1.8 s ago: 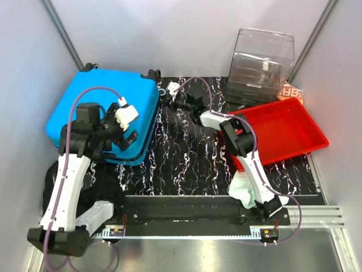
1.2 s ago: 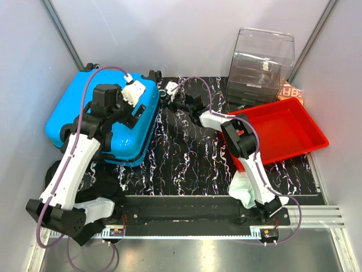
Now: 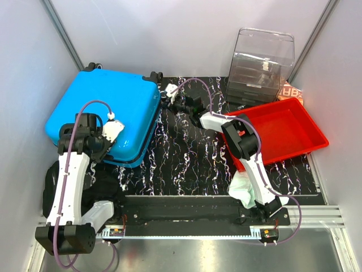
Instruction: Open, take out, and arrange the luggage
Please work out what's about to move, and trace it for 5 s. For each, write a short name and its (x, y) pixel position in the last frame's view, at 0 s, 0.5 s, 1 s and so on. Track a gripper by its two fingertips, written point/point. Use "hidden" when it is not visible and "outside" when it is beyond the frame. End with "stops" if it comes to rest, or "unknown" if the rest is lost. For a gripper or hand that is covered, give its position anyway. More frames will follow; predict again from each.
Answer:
blue hard-shell suitcase: (103, 115) (107, 118) (113, 123) (113, 123) (113, 122) (115, 126) (114, 131) (112, 134) (112, 134) (114, 133) (119, 133)
robot's left gripper: (97, 152)/(103, 157) (97, 158)/(102, 165) (97, 162)/(102, 170) (101, 162)/(105, 170) (101, 157)/(109, 178) (116, 135)/(129, 154) (159, 106)/(169, 126) (171, 109)/(180, 125) (173, 113)/(179, 121) (175, 115)/(180, 123) (181, 133)/(183, 143)
robot's right gripper: (162, 105)/(162, 105) (167, 109)/(167, 109) (175, 112)/(175, 112) (172, 101)/(172, 101) (169, 99)/(169, 99) (173, 109)/(173, 109) (175, 124)/(175, 124) (176, 129)/(176, 129) (177, 129)/(177, 129) (178, 130)/(178, 130) (182, 146)/(182, 146)

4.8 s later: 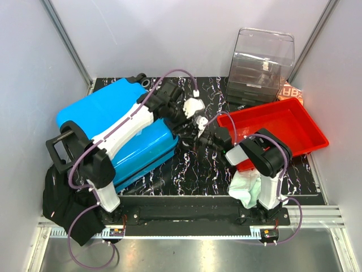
blue hard-shell suitcase: (118, 133) (121, 134) (125, 135) (128, 135) (129, 134) (129, 133) (129, 133) (130, 133) (130, 133) (133, 127) (142, 113)
robot's left gripper: (180, 125)/(184, 133) (179, 145)/(178, 155) (177, 162)/(172, 173) (172, 162)/(167, 172) (171, 164)/(165, 173) (169, 164)/(163, 173) (167, 157)/(156, 177) (126, 121)/(128, 126) (75, 159)/(75, 159) (87, 162)/(90, 163) (90, 127)/(93, 128)
robot's right gripper: (181, 138)/(181, 138) (180, 153)/(180, 153) (179, 145)/(179, 145) (185, 119)/(185, 119) (190, 109)/(190, 109) (186, 103)/(186, 103) (186, 104)/(186, 104) (185, 104)/(185, 104) (185, 104)/(185, 104) (186, 105)/(186, 105) (195, 111)/(195, 111)

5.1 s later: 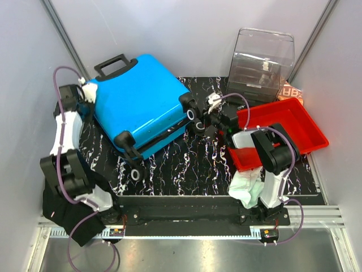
blue hard-shell suitcase: (143, 110) (132, 105) stops
robot's left gripper: (89, 117)/(93, 118) (110, 101)/(122, 109) (154, 129)/(151, 147) (169, 129)/(151, 139) (172, 131)/(158, 137) (170, 131)/(160, 135) (170, 132)/(159, 136) (170, 132)/(160, 136) (169, 130)/(159, 135) (163, 109)/(154, 130) (109, 121)/(126, 136)
robot's right gripper: (195, 115)/(195, 115) (173, 138)/(173, 138) (174, 137)/(174, 137) (174, 137)/(174, 137) (176, 136)/(176, 136) (177, 135)/(177, 135) (183, 127)/(183, 127) (179, 114)/(179, 114) (185, 110)/(189, 108) (181, 111)/(194, 106) (160, 131)/(179, 123)

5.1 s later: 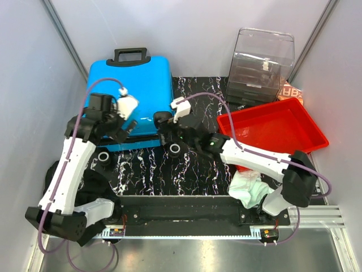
blue hard-shell suitcase: (130, 103) (130, 103) (141, 104) (152, 104) (162, 105) (163, 105) (163, 105) (164, 104) (164, 104) (161, 109) (158, 113)
robot's left gripper: (106, 121)/(124, 135) (82, 122)/(105, 127) (82, 121)/(105, 126) (85, 124)/(107, 131) (96, 133)/(115, 137) (104, 119)/(117, 117) (111, 112)/(119, 109) (120, 113)/(122, 112) (121, 114)/(121, 113) (114, 128)/(114, 128) (111, 133)/(111, 133)
robot's right gripper: (158, 131)/(177, 123) (155, 133)/(173, 125) (167, 127)/(180, 121) (200, 120)/(213, 116) (204, 119)/(219, 112) (173, 110)/(195, 101) (129, 143)/(147, 130) (119, 143)/(136, 131) (130, 149)/(141, 141) (131, 155)/(142, 145) (132, 127)/(143, 120)

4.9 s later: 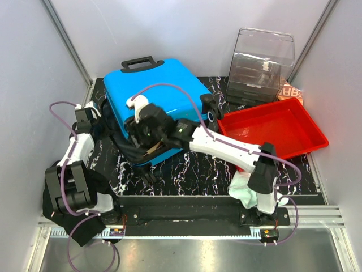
robot's left gripper: (112, 133)/(112, 133) (110, 136)/(110, 136) (100, 135)/(113, 138) (124, 130)/(129, 151) (128, 121)/(131, 141) (115, 126)/(120, 144) (115, 128)/(121, 146) (117, 134)/(122, 153) (118, 133)/(121, 152) (125, 145)/(126, 163) (133, 143)/(131, 161)
robot's right gripper: (130, 137)/(141, 129) (133, 108)/(145, 101) (146, 92)/(156, 86) (165, 58)/(165, 58) (162, 106)/(169, 102) (155, 150)/(170, 136) (151, 161)/(166, 148) (152, 155)/(158, 150) (153, 149)/(159, 146) (152, 141)/(158, 139) (149, 104)/(149, 104)

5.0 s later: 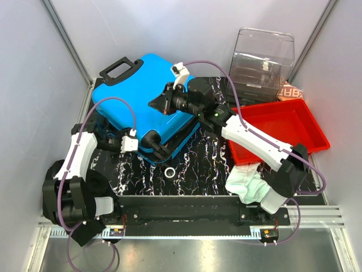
blue hard-shell suitcase: (152, 111) (153, 111) (153, 111) (153, 111) (153, 111) (153, 111) (153, 109) (153, 108) (153, 107) (151, 105) (142, 103)
robot's left gripper: (133, 143)/(131, 161) (133, 142)/(132, 161) (132, 141)/(132, 159) (132, 141)/(133, 159) (133, 139)/(133, 158) (133, 138)/(133, 157) (135, 143)/(133, 164) (136, 140)/(136, 160) (141, 144)/(140, 156) (143, 151)/(143, 151) (146, 160)/(146, 161)
robot's right gripper: (149, 104)/(149, 104) (159, 124)/(165, 121) (154, 152)/(166, 137) (154, 156)/(165, 143) (157, 155)/(164, 148) (153, 153)/(160, 146) (149, 143)/(156, 138) (148, 134)/(155, 131) (149, 131)/(157, 128) (149, 113)/(157, 109) (155, 58)/(163, 54)

